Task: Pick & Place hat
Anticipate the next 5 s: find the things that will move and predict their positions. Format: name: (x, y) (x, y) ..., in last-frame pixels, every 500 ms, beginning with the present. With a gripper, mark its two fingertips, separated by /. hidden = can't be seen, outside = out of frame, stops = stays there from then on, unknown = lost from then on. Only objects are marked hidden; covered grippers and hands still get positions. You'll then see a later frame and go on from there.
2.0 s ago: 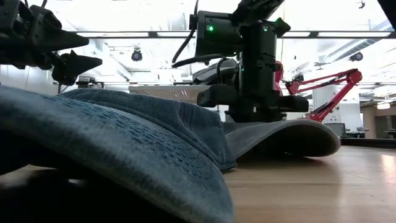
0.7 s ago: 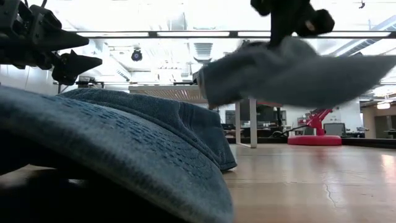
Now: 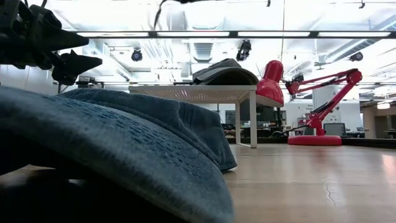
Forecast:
gray baseball cap: (198, 0) (203, 0) (223, 11) (217, 27) (216, 50) (218, 56) (219, 57) (220, 57) stops
robot's left gripper: (99, 60)/(86, 42) (99, 60)/(86, 42) (99, 60)/(86, 42) (99, 60)/(86, 42) (99, 60)/(86, 42) (99, 60)/(86, 43) (99, 60)/(86, 43) (99, 60)/(86, 43) (99, 60)/(86, 43) (100, 56)/(86, 35) (99, 55)/(87, 28)
robot's right gripper: outside outside outside (224, 11)/(224, 11) (220, 35)/(220, 35) (230, 45)/(230, 45) (236, 49)/(236, 49) (235, 49)/(236, 49) (232, 53)/(240, 56) (240, 27)/(248, 31) (266, 20)/(270, 25)

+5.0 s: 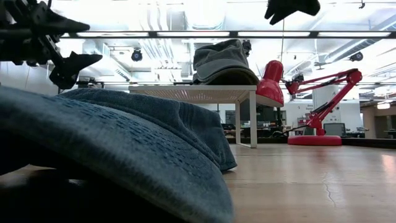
robot's left gripper: (99, 55)/(87, 28) (103, 44)/(94, 16) (97, 55)/(101, 34) (88, 75)/(101, 60) (80, 92)/(104, 81) (85, 93)/(113, 90) (90, 98)/(118, 97) (90, 99)/(118, 98) (90, 100)/(125, 97) (94, 99)/(129, 95) (95, 113)/(132, 109)
robot's right gripper: (266, 20)/(270, 25) (270, 16)/(271, 20) (287, 15)/(287, 19) (304, 18)/(304, 21) (305, 26)/(305, 29) stops

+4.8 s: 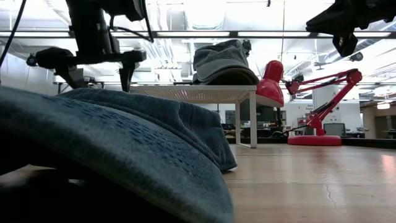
navy baseball cap: hidden hidden hidden hidden hidden hidden (60, 68) (97, 37) (142, 23) (161, 44) (168, 57)
robot's left gripper: (96, 105)/(132, 99) (92, 130)/(129, 131) (83, 149)/(116, 155) (94, 148)/(108, 150) (104, 147)/(105, 147) (99, 119)/(99, 119) (99, 82)/(99, 82) (128, 33)/(128, 33) (165, 27)/(165, 27) (181, 46)/(181, 46) (187, 61)/(187, 61)

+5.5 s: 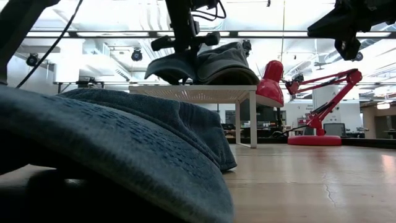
robot's left gripper: (195, 67)/(196, 67) (194, 67)/(197, 67) (192, 65)/(196, 65) (191, 61)/(196, 60) (187, 59)/(192, 59) (187, 56)/(191, 55) (191, 55)/(197, 54) (185, 52)/(199, 50) (181, 46)/(195, 44) (162, 38)/(177, 33) (144, 27)/(162, 18)

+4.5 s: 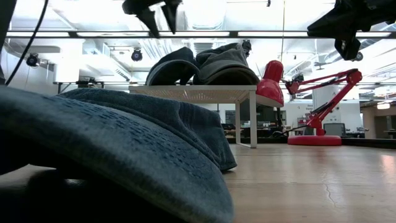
dark slate baseball cap: hidden hidden hidden hidden hidden hidden hidden hidden hidden (31, 93) (80, 57)
blue denim cap: (111, 152) (111, 152) (111, 152) (111, 152) (111, 152) (111, 152) (111, 152) (111, 152) (111, 152) (120, 152) (122, 152)
robot's left gripper: (162, 38)/(177, 33) (144, 27)/(162, 18) (76, 38)/(107, 34) outside/(41, 63) outside/(36, 71) outside outside outside outside (5, 121)/(8, 121) (116, 9)/(117, 8)

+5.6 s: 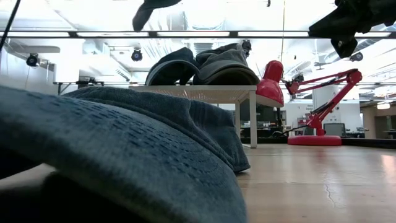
navy baseball cap: (173, 67) (173, 67) (173, 67) (172, 71) (170, 73) (166, 74) stops
dark slate baseball cap: (155, 3) (179, 13) (176, 28) (173, 50) (171, 57) (169, 60) (169, 55) (166, 44) (164, 45) (166, 52) (167, 57)
robot's left gripper: outside outside (170, 15)/(171, 15) (171, 41)/(172, 40) (169, 47)/(170, 47) (168, 55)/(169, 54) (172, 48)/(173, 47) (168, 33)/(169, 33) (164, 29)/(165, 29) (163, 41)/(164, 41) (170, 53)/(171, 52)

